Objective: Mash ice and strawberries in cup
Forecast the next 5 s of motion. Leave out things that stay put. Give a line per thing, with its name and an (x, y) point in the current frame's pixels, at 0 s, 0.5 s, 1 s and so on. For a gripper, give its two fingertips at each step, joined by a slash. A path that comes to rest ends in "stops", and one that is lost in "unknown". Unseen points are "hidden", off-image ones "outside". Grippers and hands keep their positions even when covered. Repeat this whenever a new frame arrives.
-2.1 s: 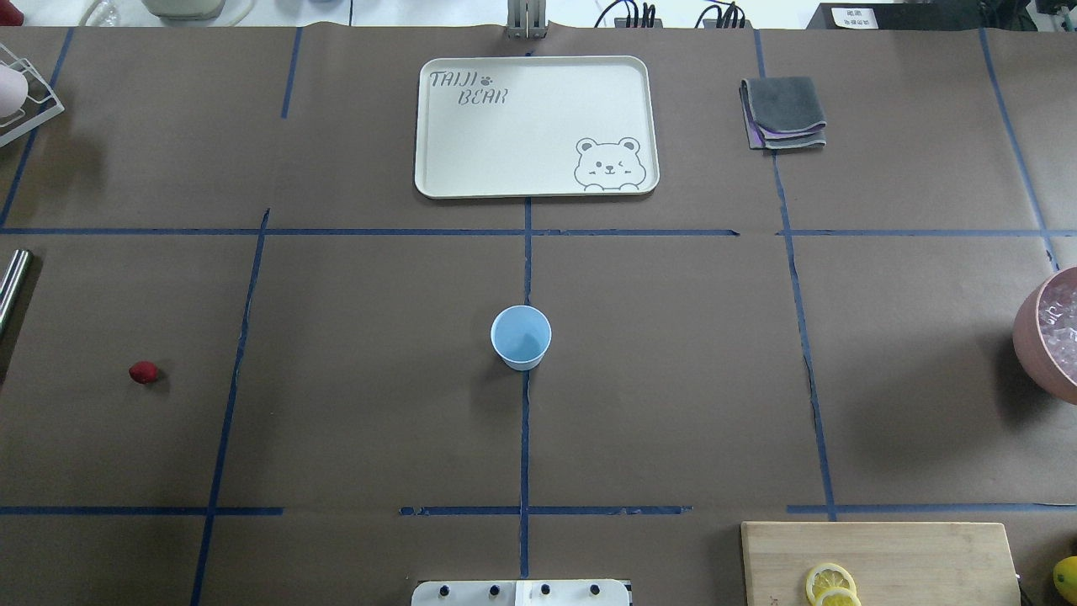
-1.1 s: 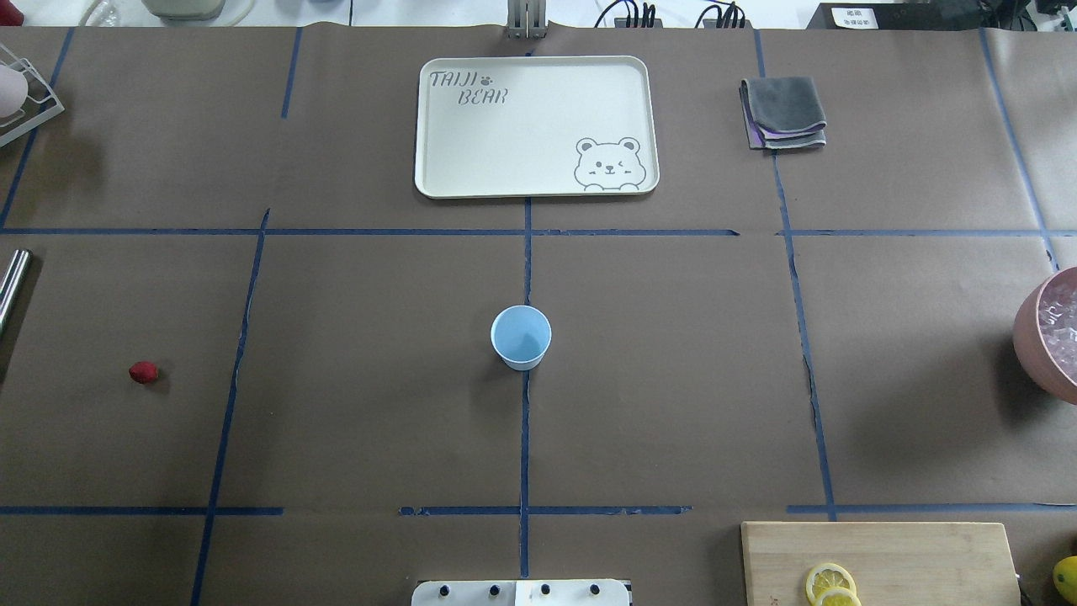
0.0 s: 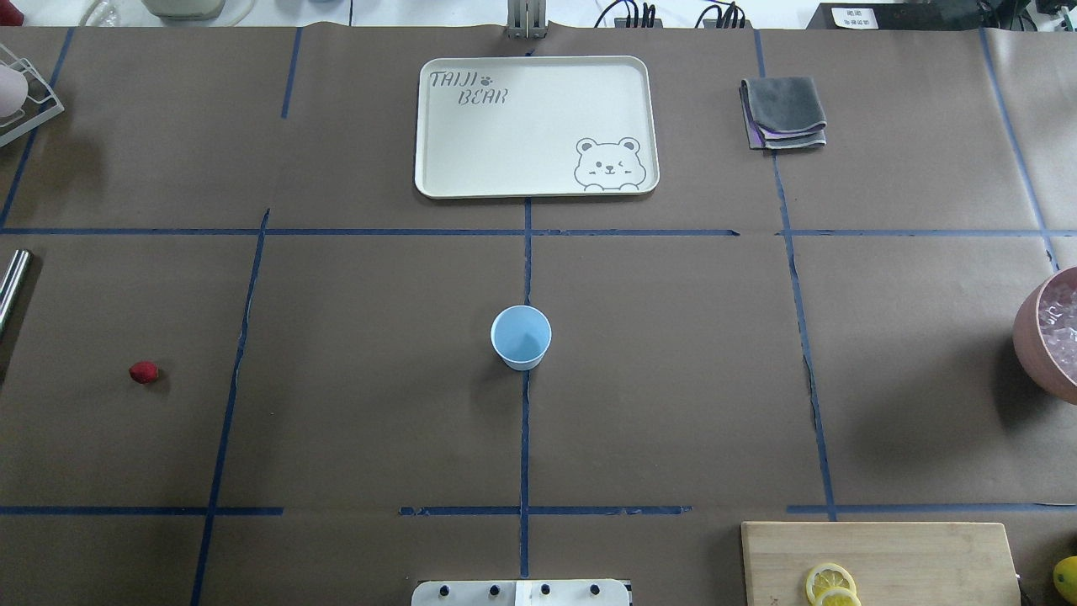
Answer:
clear ice cube: hidden hidden hidden (1070, 335) (1070, 332) (1070, 327) (1012, 320) (845, 311) (680, 306) (553, 330) (525, 339)
robot's right gripper: outside outside outside (1073, 352)/outside (1075, 357)/outside outside (1023, 312)/(1043, 318) (829, 282)/(848, 291) (614, 311)/(632, 321) (542, 324)/(559, 334) (518, 332)/(536, 343)

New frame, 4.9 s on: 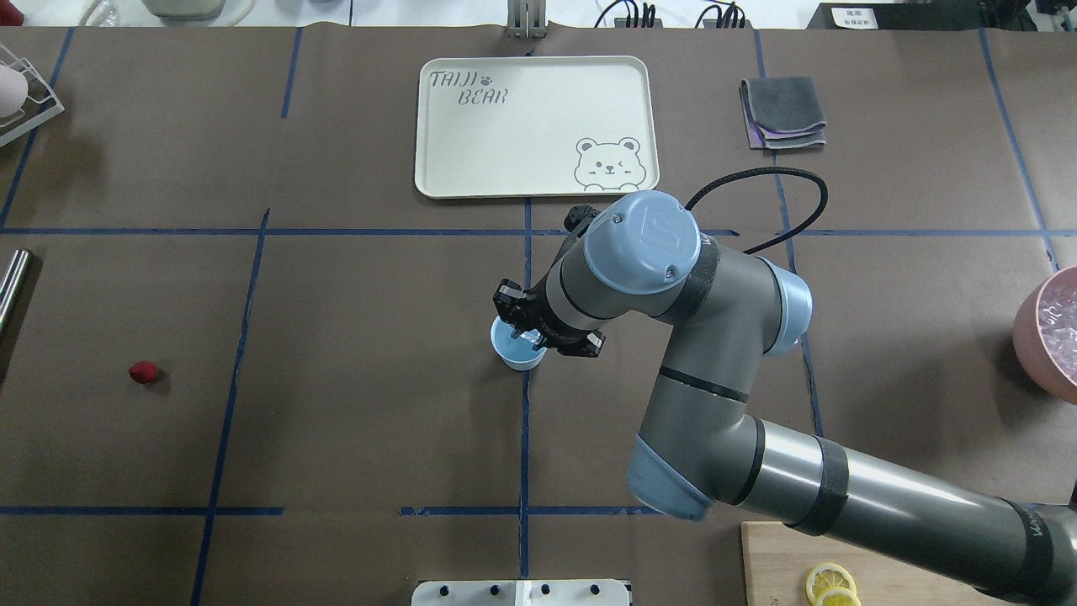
robot's right gripper: (519, 333)/(537, 342) (497, 310)/(551, 341) (637, 263)/(696, 304) (916, 284)/(982, 304) (1064, 302)/outside outside (1075, 323)/outside (1070, 336)/outside (1073, 339)/outside (1074, 340)/outside (1072, 324)/outside

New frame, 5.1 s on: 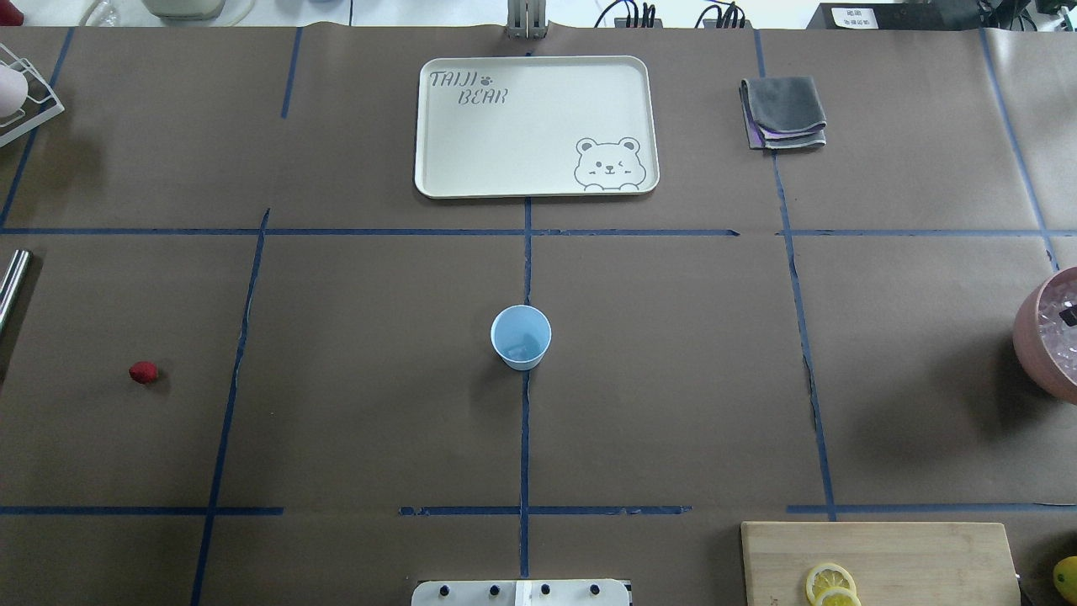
clear ice cube: (1070, 322) (937, 288) (700, 298) (563, 319) (512, 329) (510, 334) stops
robot's right gripper: (1066, 319)/outside (934, 282)/(952, 280) (697, 290)/(716, 295) (547, 312)/(566, 321) (504, 322)/(522, 331) (489, 320)/(536, 343) (569, 285)/(632, 317) (796, 285)/(861, 303) (1005, 315)/(1070, 312) outside outside

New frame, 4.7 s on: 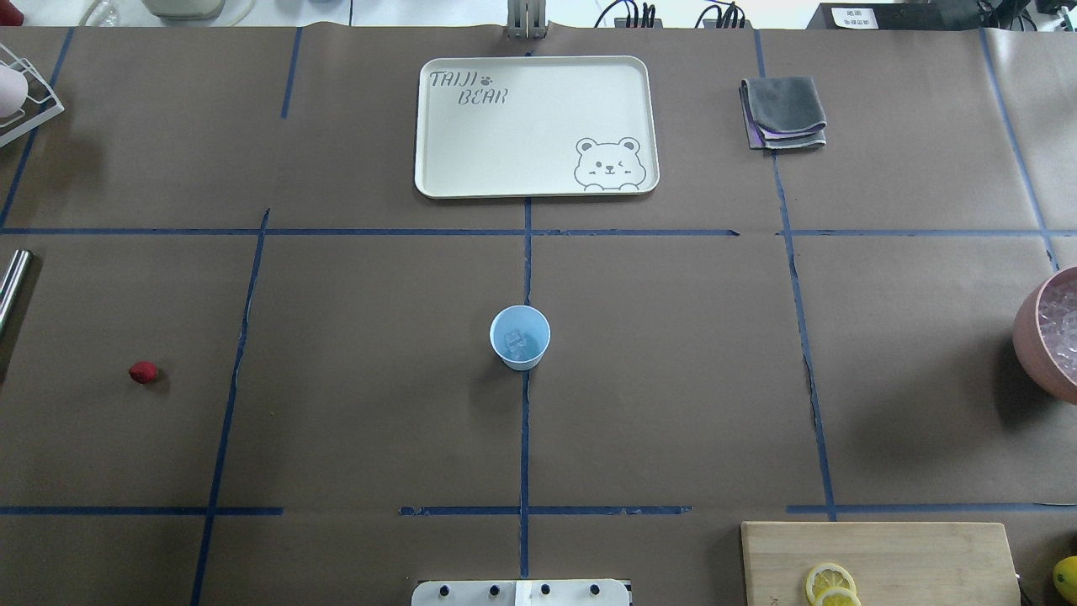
clear ice cube: hidden hidden hidden hidden hidden hidden hidden hidden hidden (875, 249) (739, 280)
robot's right gripper: outside outside outside outside outside outside outside outside (1067, 303)/outside (855, 246)/(872, 251) (620, 269)/(637, 278)

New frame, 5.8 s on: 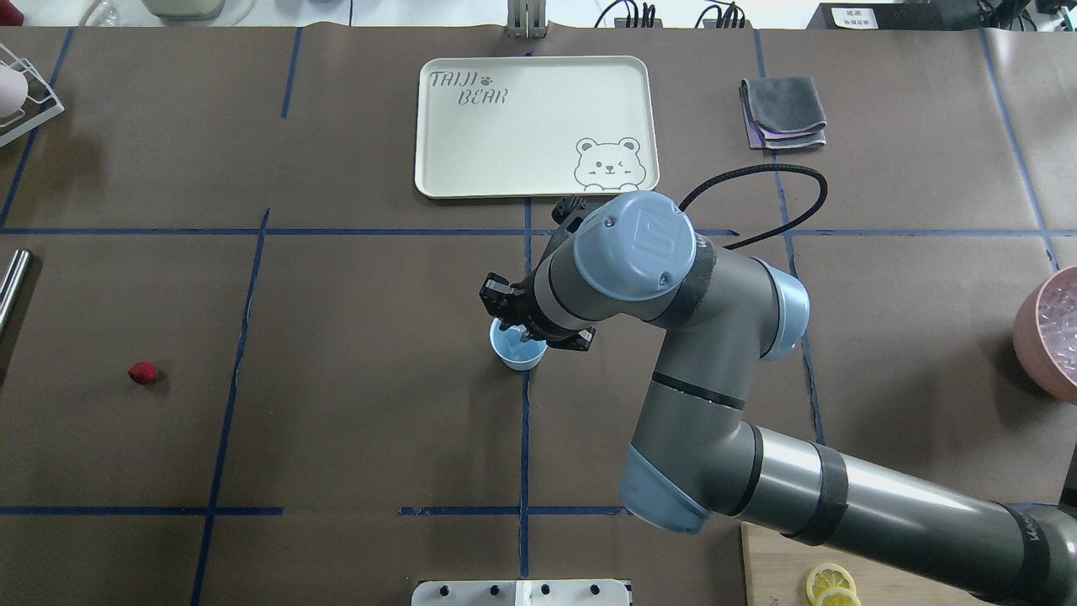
red strawberry: (145, 372) (145, 372) (145, 372) (145, 372) (145, 372) (145, 372) (145, 372) (145, 372) (145, 372) (148, 372) (229, 354)
robot's left gripper: outside outside outside outside (4, 318)/(64, 325) (91, 353)/(151, 359) (116, 359)/(176, 368) (116, 362)/(174, 370) (119, 365)/(172, 372) (142, 367)/(162, 370) (252, 332)/(271, 332)
robot's right gripper: (507, 325)/(524, 334) (498, 331)/(529, 346) (518, 300)/(575, 331) (697, 265)/(760, 294) (915, 261)/(981, 276) (1047, 276)/outside (1065, 277)/outside stops

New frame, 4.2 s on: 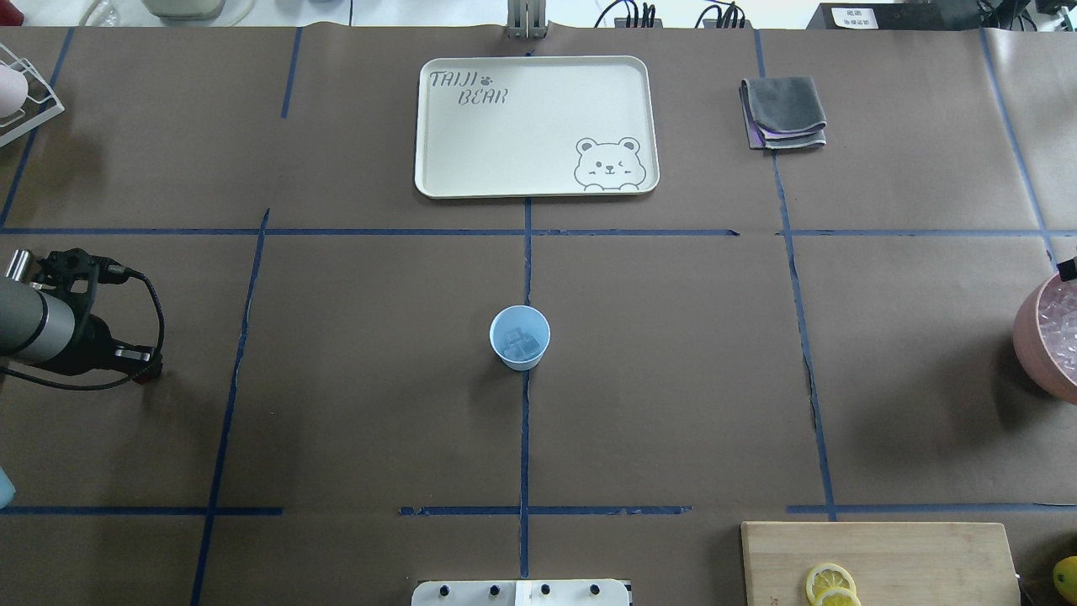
red strawberry: (145, 372) (151, 372) (322, 332) (471, 313) (532, 322) (526, 325) (520, 333) stops
robot's left gripper: (132, 367)/(165, 372) (167, 363)/(187, 365) (354, 310)/(374, 308) (516, 308)/(537, 306) (528, 317)/(549, 315) (520, 319)/(544, 317) (479, 308)/(532, 303) (308, 271)/(356, 276) (82, 238)/(132, 254) outside/(15, 241) outside/(15, 256)

